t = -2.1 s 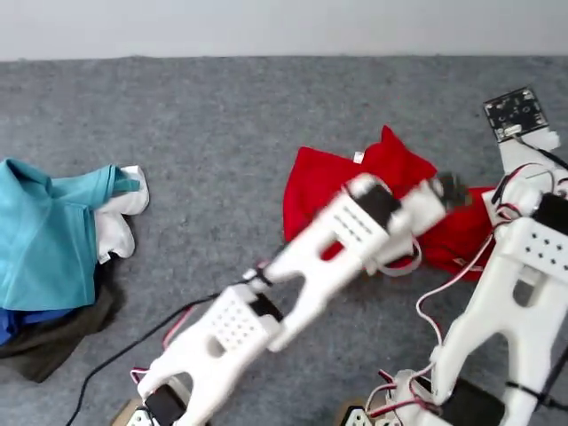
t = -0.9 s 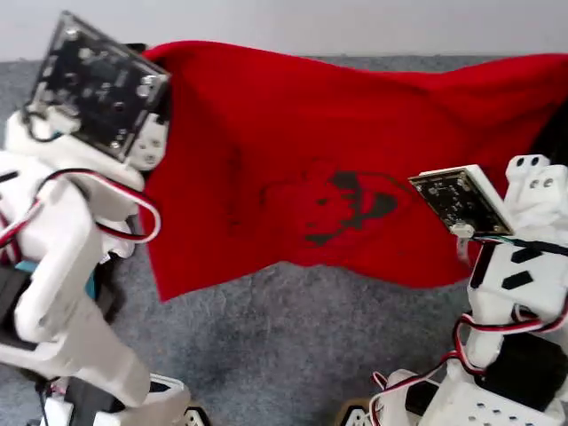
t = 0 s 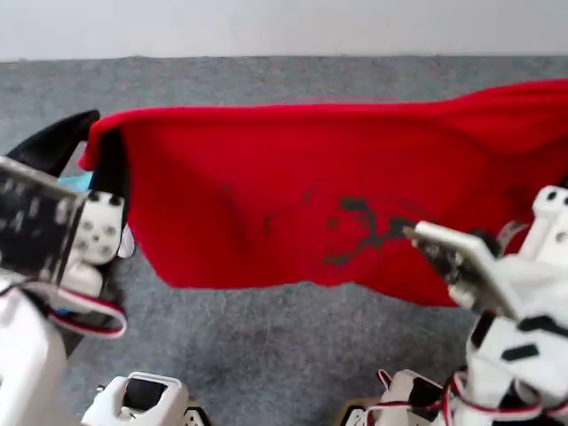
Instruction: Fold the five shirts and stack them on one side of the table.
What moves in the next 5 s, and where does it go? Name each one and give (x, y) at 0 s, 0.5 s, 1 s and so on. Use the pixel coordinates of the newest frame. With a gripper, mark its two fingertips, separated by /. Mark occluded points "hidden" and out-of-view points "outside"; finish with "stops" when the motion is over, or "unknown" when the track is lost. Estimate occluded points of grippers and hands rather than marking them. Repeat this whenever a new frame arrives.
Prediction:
red shirt: (342, 191) (336, 225) (341, 212) (342, 237) (327, 242) (319, 221) (316, 198) (317, 201) (322, 237) (323, 250) (323, 253)
left gripper: (97, 114)/(111, 132) (63, 148)/(80, 166) (53, 144)/(72, 162) (95, 142)/(111, 157) (169, 138)/(181, 147) (181, 105)/(192, 112) (180, 73)/(192, 79) (184, 95)/(195, 100) (183, 180)/(191, 184) (187, 232)/(195, 234) (183, 244)/(193, 246)
right gripper: (566, 140)/(566, 133) (566, 181)/(566, 173) (566, 167)/(566, 160) (566, 164)/(566, 158) (479, 142)/(488, 130) (448, 103)/(459, 90) (441, 69)/(453, 56) (438, 85)/(450, 75) (432, 164)/(442, 159) (425, 272)/(435, 272) (414, 301)/(427, 304)

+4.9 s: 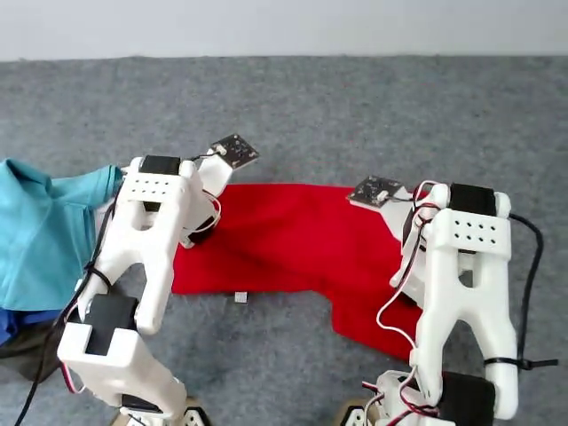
left gripper: (184, 243)/(193, 245) (181, 248)/(193, 249) (177, 244)/(209, 250) (175, 241)/(206, 247) (175, 239)/(198, 242) (174, 236)/(190, 238) (229, 240)/(246, 246) (284, 244)/(303, 255) (361, 302)/(372, 323) (381, 342)/(386, 353) (395, 310)/(399, 317)
right gripper: (415, 300)/(426, 303) (411, 307)/(432, 308) (411, 307)/(434, 308) (411, 301)/(435, 303) (412, 295)/(434, 298) (413, 288)/(434, 292) (450, 282)/(471, 286) (488, 275)/(507, 281) (527, 259)/(545, 260) (522, 250)/(540, 255) (519, 249)/(537, 255)

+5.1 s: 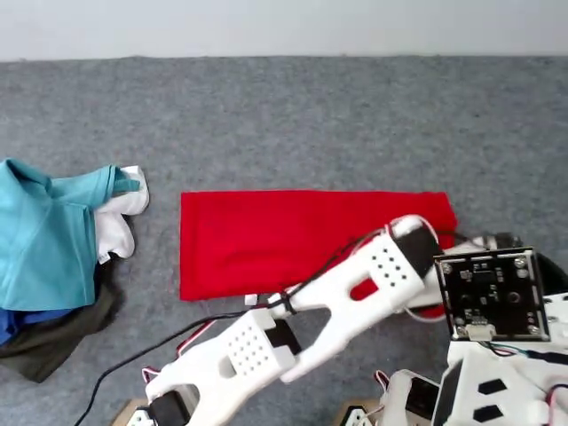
red shirt: (323, 248) (317, 244) (313, 240) stops
left gripper: (399, 301)/(402, 307) (380, 269)/(385, 275) (365, 242)/(370, 247) (352, 230)/(361, 237) (331, 222)/(345, 231) (320, 221)/(335, 230) (331, 241)/(342, 248) (334, 249)/(344, 256) (326, 241)/(338, 248) (339, 253)/(349, 260) (357, 271)/(366, 277)
right gripper: (519, 249)/(537, 255) (523, 252)/(540, 257) (524, 254)/(542, 258) (524, 254)/(542, 258) (524, 254)/(542, 258) (526, 256)/(544, 260) (531, 261)/(548, 264) stops

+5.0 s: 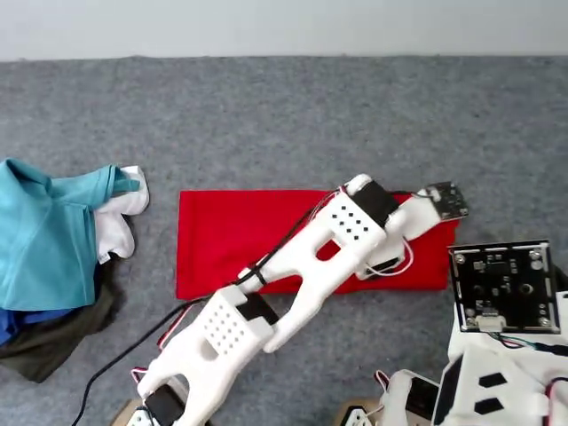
red shirt: (313, 241) (311, 240) (311, 240) (311, 240) (311, 240) (311, 240) (310, 239) (329, 234) (363, 236) (375, 237) (375, 237)
left gripper: (357, 271)/(366, 277) (326, 250)/(336, 256) (296, 218)/(317, 227) (228, 204)/(261, 214) (155, 223)/(197, 232) (165, 249)/(206, 258) (187, 245)/(199, 248) (245, 209)/(254, 212) (347, 222)/(355, 226) (393, 232)/(402, 239) (389, 219)/(410, 233)

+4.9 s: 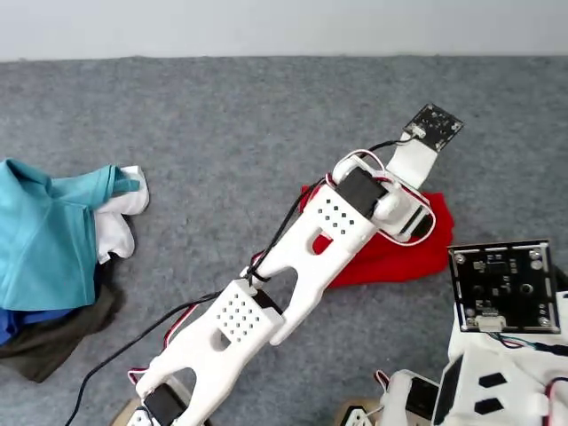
left gripper: (401, 221)/(422, 235) (340, 213)/(361, 225) (321, 236)/(336, 244) (359, 273)/(368, 281) (315, 253)/(327, 260) (205, 215)/(221, 219) (123, 236)/(141, 238) (85, 244)/(103, 242) stops
right gripper: (533, 264)/(551, 266) (533, 264)/(551, 266) (533, 264)/(551, 266) (533, 264)/(551, 266) (507, 273)/(526, 276) (461, 272)/(482, 275) (420, 225)/(449, 225) (408, 211)/(443, 208) (411, 209)/(438, 207) (425, 196)/(439, 197) (430, 186)/(444, 186)

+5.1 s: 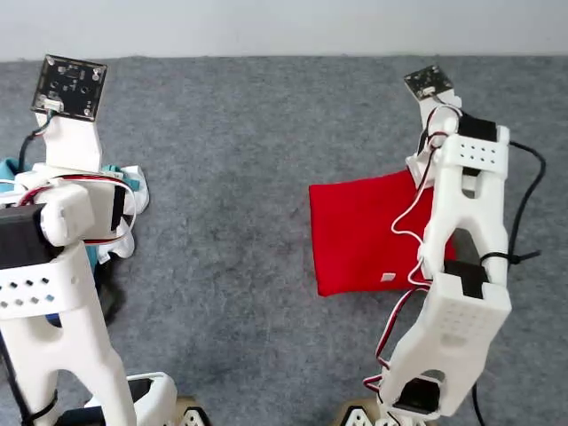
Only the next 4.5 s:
red shirt: (384, 232) (384, 234) (383, 236) (393, 234) (417, 210) (417, 207) (417, 206) (417, 202) (428, 210) (550, 244)
right gripper: (430, 185)/(445, 185) (421, 210)/(451, 213) (412, 236)/(444, 235) (425, 239)/(450, 240) (461, 195)/(476, 201) (442, 184)/(470, 186) (409, 207)/(446, 217) (408, 212)/(445, 233) (430, 218)/(467, 238) (563, 258)/(566, 285)

